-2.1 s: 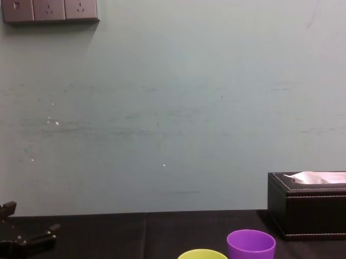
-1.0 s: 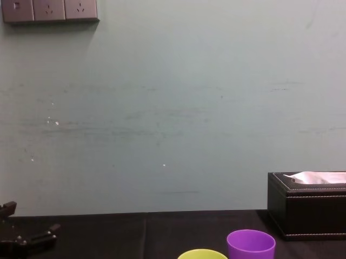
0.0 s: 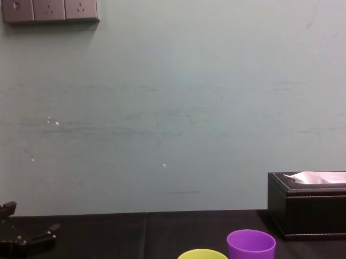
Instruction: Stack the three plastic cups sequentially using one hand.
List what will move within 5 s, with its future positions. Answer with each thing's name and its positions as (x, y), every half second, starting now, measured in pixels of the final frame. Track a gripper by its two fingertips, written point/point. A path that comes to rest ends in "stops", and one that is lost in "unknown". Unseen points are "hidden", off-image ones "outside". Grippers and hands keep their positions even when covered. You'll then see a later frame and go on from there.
blue plastic cup: hidden hidden hidden hidden hidden (326, 256) (319, 238) (286, 208) (259, 201) (248, 206) (246, 212)
right gripper: outside outside outside outside outside outside (292, 246)/(323, 234) (262, 215)/(291, 204) (236, 205)/(263, 195) (225, 210)/(251, 200) (223, 217)/(250, 205)

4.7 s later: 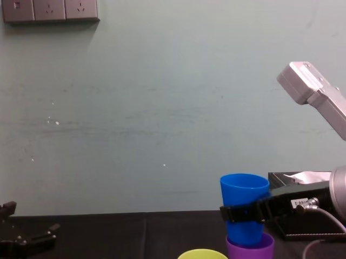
blue plastic cup: (245, 208) (247, 214) (249, 220) (251, 250) stops
right gripper: (222, 213)/(248, 202) (223, 219)/(251, 207) (224, 224)/(253, 211) (222, 226)/(258, 209) (226, 224)/(262, 207) (224, 205)/(263, 188) (243, 244)/(282, 234) outside outside outside outside

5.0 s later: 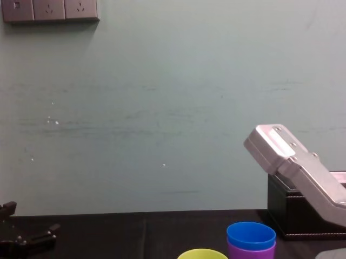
lime green plastic cup: (203, 256) (203, 256) (203, 256) (203, 256) (202, 256) (201, 256) (200, 255) (199, 255) (202, 248) (203, 211) (228, 187)
right gripper: outside outside outside outside outside outside outside outside (178, 258)/(206, 256) (177, 223)/(205, 213) (203, 197)/(231, 187)

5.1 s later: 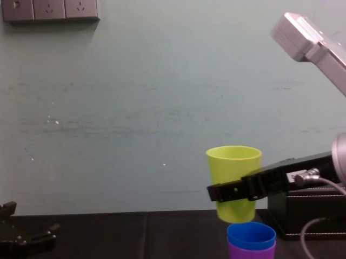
lime green plastic cup: (235, 183) (258, 195) (258, 199) (255, 202) (252, 203) (250, 206) (250, 208) (251, 237) (251, 244) stops
right gripper: (210, 193)/(238, 183) (234, 204)/(261, 193) (234, 207)/(261, 196) (231, 210)/(258, 199) (227, 210)/(254, 200) (226, 215)/(253, 204) (226, 217)/(254, 205) (223, 219)/(260, 204) (230, 197)/(268, 182) (270, 197)/(304, 183) (317, 204)/(345, 191)

